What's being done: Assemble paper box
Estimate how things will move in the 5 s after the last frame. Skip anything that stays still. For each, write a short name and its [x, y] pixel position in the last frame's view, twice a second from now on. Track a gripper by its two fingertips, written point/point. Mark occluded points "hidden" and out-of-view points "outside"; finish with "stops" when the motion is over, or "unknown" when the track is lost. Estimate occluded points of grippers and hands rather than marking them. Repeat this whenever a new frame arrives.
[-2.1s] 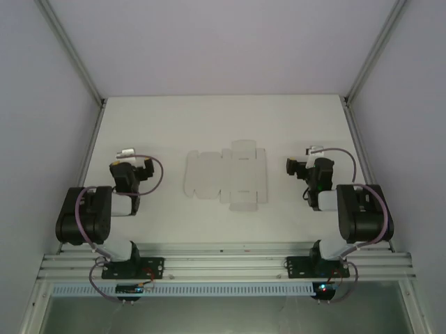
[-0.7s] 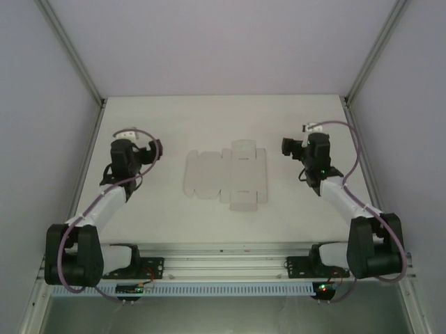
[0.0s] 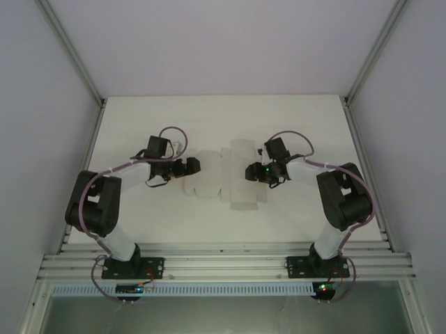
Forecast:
white paper box: [227, 175] [224, 169] [229, 162] [237, 144] [235, 143] [232, 157] [229, 173] [225, 188] [222, 191] stops
robot's left gripper: [182, 171]/[200, 167] [199, 168]/[205, 166] [204, 160]/[204, 160] [201, 153]/[201, 153] [199, 154]/[199, 154] [170, 157]/[191, 157] [163, 164]/[186, 161] [161, 164]/[184, 161] [169, 161]/[192, 160] [182, 161]/[204, 164] [186, 157]/[208, 159]
robot's right gripper: [247, 175]/[257, 176] [246, 172]/[253, 173] [257, 162]/[268, 164] [271, 163]/[280, 161] [273, 160]/[273, 159] [266, 168]/[266, 168] [258, 167]/[258, 167] [238, 161]/[239, 161] [232, 161]/[232, 161] [234, 163]/[234, 163] [238, 166]/[238, 166]

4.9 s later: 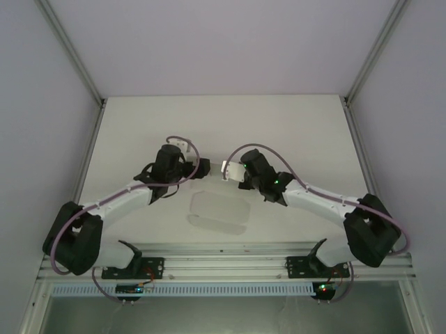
white paper box: [222, 193] [223, 188] [222, 186] [222, 185] [223, 185] [223, 187] [227, 186] [225, 184] [224, 185] stops
robot's left gripper: [186, 158]/[208, 159] [161, 159]/[182, 157] [167, 179]/[185, 174] [180, 175]/[196, 174] [189, 177]/[208, 181] [179, 176]/[201, 178] [150, 166]/[172, 161] [149, 170]/[170, 161] [175, 159]/[190, 157] [193, 172]/[202, 173] [198, 176]/[206, 179]

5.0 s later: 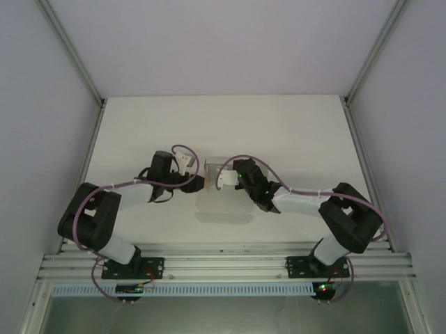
white paper box: [227, 187] [227, 187] [226, 188] [224, 189] [223, 188] [223, 186] [223, 188] [223, 188] [222, 187] [221, 185] [219, 182]
robot's left gripper: [198, 176]/[206, 179] [198, 173]/[208, 178] [205, 174]/[212, 178] [205, 169]/[211, 172] [207, 167]/[208, 167] [207, 168]/[208, 168] [210, 168]/[211, 169] [209, 171]/[213, 173] [209, 167]/[210, 167] [203, 163]/[204, 163] [205, 162]/[206, 162]
robot's right gripper: [234, 161]/[234, 161] [234, 161]/[234, 161] [235, 167]/[235, 166] [235, 168]/[235, 167] [233, 169]/[233, 168] [232, 170]/[233, 167] [230, 162]/[243, 146] [224, 162]/[236, 151] [220, 163]/[231, 153] [240, 155]/[260, 143] [241, 164]/[260, 153]

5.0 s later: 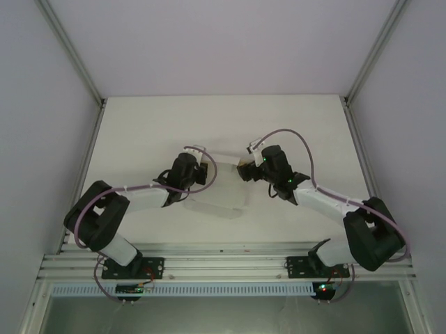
robot's left gripper: [205, 162]/[206, 162] [204, 161]/[205, 161] [199, 157]/[200, 157] [203, 158]/[204, 158] [195, 160]/[196, 161] [199, 161]/[200, 161] [202, 159]/[203, 159] [203, 162]/[203, 162] [195, 162]/[196, 162] stops
robot's right gripper: [240, 163]/[259, 152] [244, 161]/[267, 154] [260, 181]/[283, 176] [248, 166]/[271, 158] [237, 168]/[260, 157] [269, 162]/[295, 157] [274, 161]/[293, 159] [239, 175]/[253, 165] [234, 170]/[251, 162] [234, 174]/[246, 164] [228, 163]/[234, 159]

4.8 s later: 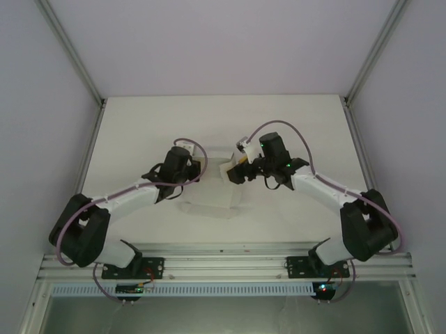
white paper box: [212, 182] [218, 177] [221, 175] [216, 174] [210, 174] [209, 185] [212, 186] [214, 184] [214, 184] [214, 184] [218, 179]
robot's left gripper: [198, 162]/[199, 162] [197, 163]/[198, 163] [201, 161]/[202, 161] [199, 162]/[200, 162] [201, 150]/[202, 151] [216, 163]/[216, 164] [218, 166]/[218, 172] [228, 144]/[231, 168] [155, 128]/[181, 127] [138, 163]/[163, 154] [138, 164]/[162, 156]
robot's right gripper: [226, 171]/[238, 161] [235, 154]/[236, 153] [243, 152]/[244, 152] [235, 157]/[250, 155] [239, 153]/[257, 150] [280, 165]/[302, 170] [282, 170]/[304, 175] [278, 169]/[300, 171] [234, 172]/[251, 159] [210, 173]/[218, 161] [231, 166]/[231, 166]

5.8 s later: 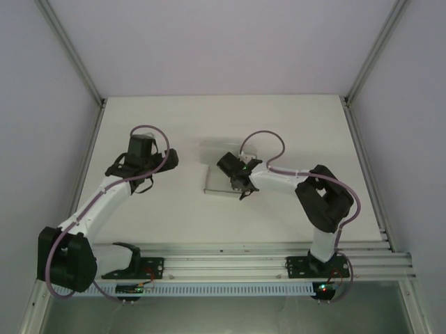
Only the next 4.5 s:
white paper box: [226, 170] [226, 170] [226, 170] [227, 170] [228, 169] [226, 163] [225, 157] [225, 162] [227, 170] [228, 178]
robot's left gripper: [148, 160]/[172, 154] [156, 160]/[179, 158] [183, 148]/[202, 156] [201, 145]/[209, 153] [209, 154]/[209, 154] [207, 145]/[208, 145] [204, 138]/[205, 138] [206, 145]/[206, 145] [207, 160]/[207, 160] [210, 168]/[210, 168]
robot's right gripper: [242, 180]/[247, 180] [235, 172]/[255, 171] [246, 156]/[266, 149] [249, 152]/[259, 145] [250, 151]/[251, 150] [250, 146]/[250, 146] [243, 140]/[244, 140] [241, 148]/[241, 148] [239, 162]/[245, 161] [231, 175]/[252, 168]

